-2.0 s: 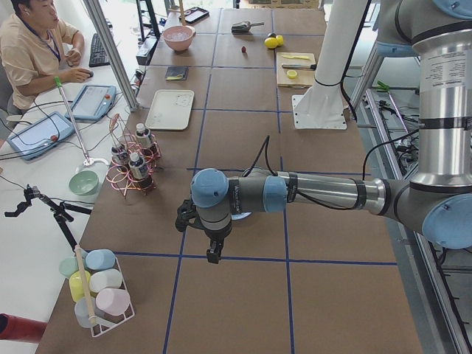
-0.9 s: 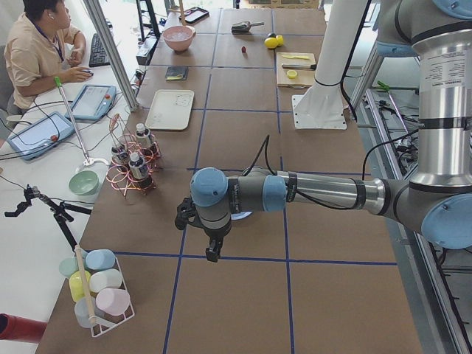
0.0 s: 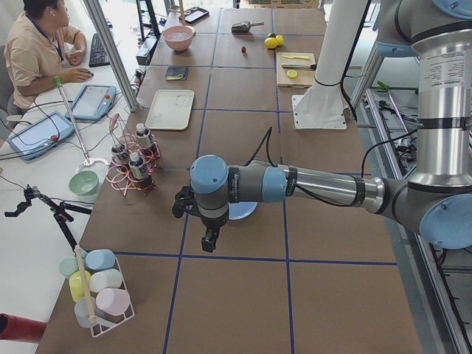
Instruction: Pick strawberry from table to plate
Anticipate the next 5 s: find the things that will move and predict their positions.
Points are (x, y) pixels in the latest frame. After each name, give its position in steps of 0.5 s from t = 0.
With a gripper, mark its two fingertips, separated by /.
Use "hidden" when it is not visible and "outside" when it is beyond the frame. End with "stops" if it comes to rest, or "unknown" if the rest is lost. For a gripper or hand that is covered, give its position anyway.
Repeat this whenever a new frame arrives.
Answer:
blue plate: (235, 198) (235, 198) (235, 198) (235, 198) (235, 198) (235, 198) (235, 198) (235, 198) (235, 195) (235, 187) (234, 178)
robot's left gripper: (213, 247)/(222, 221) (208, 250)/(219, 225) (211, 246)/(222, 222) (217, 230)/(223, 207) (223, 230)/(227, 208) (228, 231)/(233, 210) (229, 229)/(234, 210) (228, 228)/(232, 210) (229, 227)/(233, 212) (231, 219)/(232, 215) (231, 197)/(231, 196)

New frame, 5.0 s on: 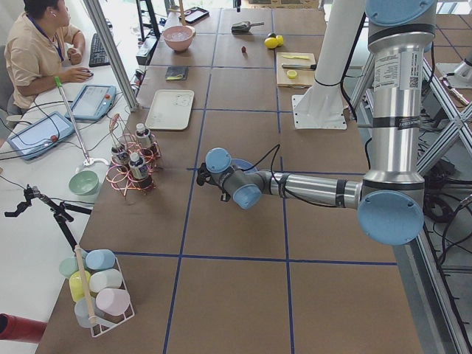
blue plate: (235, 178) (230, 143) (235, 120) (240, 106) stops
robot's left gripper: (231, 198)/(231, 197) (224, 158)/(224, 157) (236, 125)/(236, 124) (241, 121)/(241, 120) (241, 121)/(241, 120) (240, 121)/(240, 120) (239, 123)/(240, 116) (234, 122)/(234, 108) (231, 120)/(232, 107) stops
robot's right gripper: (240, 16)/(238, 11) (241, 17)/(239, 12) (241, 17)/(239, 13) (241, 17)/(239, 13) (241, 18)/(239, 14) (241, 19)/(239, 15) (241, 20)/(239, 16) (243, 34)/(242, 29) (247, 48)/(248, 42) (245, 53)/(247, 47) (245, 55)/(246, 50)

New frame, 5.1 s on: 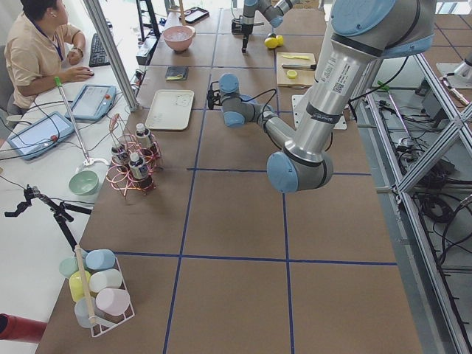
red strawberry: (243, 49) (243, 49) (242, 49) (242, 54) (241, 73) (240, 92) (240, 100) (240, 106) stops
robot's left gripper: (232, 120)/(232, 105) (232, 120)/(232, 105) (232, 120)/(232, 106) (229, 122)/(229, 107) (215, 135)/(219, 120) (197, 152)/(203, 137) (190, 154)/(197, 139) stops
robot's right gripper: (246, 56)/(246, 50) (246, 56)/(247, 51) (245, 55)/(246, 53) (238, 58)/(239, 57) (234, 77)/(235, 75) (241, 97)/(242, 94) (242, 108)/(244, 105) (241, 111)/(242, 108) (240, 112)/(242, 109) (240, 112)/(242, 109) (239, 112)/(243, 103)

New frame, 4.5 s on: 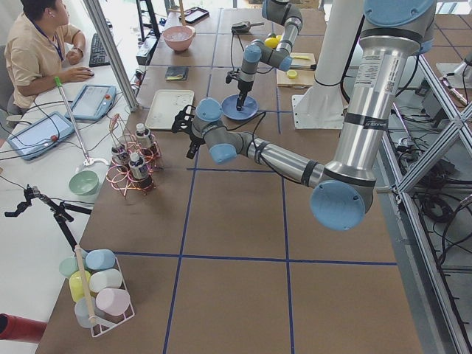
robot's left gripper: (191, 156)/(198, 141) (191, 156)/(198, 141) (189, 166)/(199, 151) (180, 201)/(193, 185) (165, 226)/(182, 205) (190, 228)/(202, 205) (191, 227)/(204, 203) (193, 239)/(206, 215) (198, 255)/(207, 229) (206, 257)/(213, 230) (205, 262)/(212, 234)
robot's right gripper: (240, 112)/(242, 109) (238, 111)/(243, 103) (237, 82)/(240, 75) (234, 49)/(234, 42) (232, 30)/(231, 23) (232, 22)/(229, 16) (232, 20)/(230, 14) (233, 17)/(231, 12) (235, 15)/(232, 11) stops

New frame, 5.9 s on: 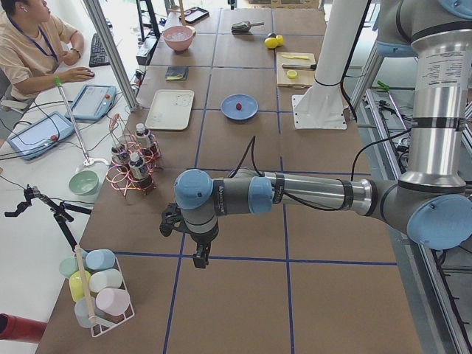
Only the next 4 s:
robot's left gripper: (205, 262)/(213, 235) (214, 263)/(220, 235) (217, 261)/(223, 234) (215, 261)/(222, 234) (214, 262)/(221, 235) (213, 264)/(220, 237) (215, 264)/(222, 237) (218, 262)/(224, 235) (220, 263)/(227, 236)

